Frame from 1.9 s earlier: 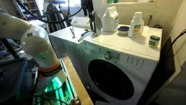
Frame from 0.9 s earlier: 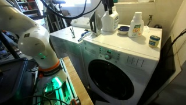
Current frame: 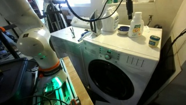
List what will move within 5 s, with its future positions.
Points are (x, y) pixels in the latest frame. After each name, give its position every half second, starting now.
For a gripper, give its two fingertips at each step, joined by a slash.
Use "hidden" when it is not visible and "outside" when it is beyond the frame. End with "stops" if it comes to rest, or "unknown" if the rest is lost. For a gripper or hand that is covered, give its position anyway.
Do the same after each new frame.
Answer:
gripper: (131, 19)/(129, 15) (140, 27)/(143, 22) (147, 34)/(152, 28) (149, 36)/(152, 31) (153, 40)/(154, 33) (154, 42)/(155, 36) (149, 45)/(151, 40) (141, 43)/(141, 41) (147, 40)/(148, 35) (149, 42)/(149, 36) (150, 43)/(150, 37)

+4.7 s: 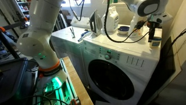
pale yellow Vaseline jar: (155, 43) (155, 43) (155, 43) (157, 43) (158, 43) (158, 43) (158, 43) (158, 43) (154, 43) (149, 42) (144, 42)
blue jar lid: (157, 39) (157, 39) (156, 39) (158, 39) (160, 39) (160, 39) (160, 39) (160, 39) (156, 39) (150, 38) (144, 38)
gripper: (149, 42)/(150, 36) (150, 44)/(149, 38) (154, 45)/(152, 39) (151, 45)/(150, 42) (145, 40)/(145, 40) (158, 36)/(155, 32) (163, 40)/(159, 35) (161, 43)/(159, 37) (158, 46)/(157, 42) (154, 45)/(153, 42) (143, 44)/(143, 41)

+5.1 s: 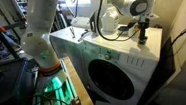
pale yellow Vaseline jar: (142, 42) (143, 42) (144, 42) (144, 42) (144, 42) (144, 42) (145, 42) (145, 41) stops
blue jar lid: (143, 38) (144, 38) (145, 38) (145, 38) (146, 38) (146, 39) (146, 38) (147, 38) stops
gripper: (141, 44)/(141, 41) (140, 40)/(140, 36) (139, 38)/(140, 37) (141, 37)/(142, 35) (145, 38)/(148, 33) (144, 39)/(148, 34) (144, 40)/(147, 37) (147, 37)/(147, 37) (145, 35)/(146, 34) (145, 38)/(147, 33) (145, 39)/(147, 35)

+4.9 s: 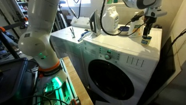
pale yellow Vaseline jar: (146, 41) (146, 40) (145, 39) (143, 36) (142, 39) (142, 41) (142, 40) (141, 40) stops
blue jar lid: (147, 37) (147, 36) (146, 35) (144, 33) (143, 35) (143, 36) (143, 36) (143, 36) (143, 37) (137, 36) (128, 34)
gripper: (145, 39)/(147, 35) (145, 40)/(147, 37) (147, 37)/(148, 34) (142, 34)/(143, 32) (142, 38)/(143, 36) (142, 39)/(143, 36) (141, 38)/(143, 36) (141, 36)/(142, 34) (141, 37)/(141, 36) (140, 35)/(140, 34) (127, 32)/(127, 32)

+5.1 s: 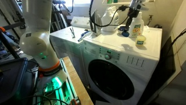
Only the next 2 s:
blue jar lid: (125, 34) (122, 37) (120, 40) (118, 41) (118, 41)
gripper: (125, 33)/(125, 32) (120, 39)/(120, 39) (118, 40)/(118, 39) (120, 38)/(120, 35) (123, 28)/(123, 25)

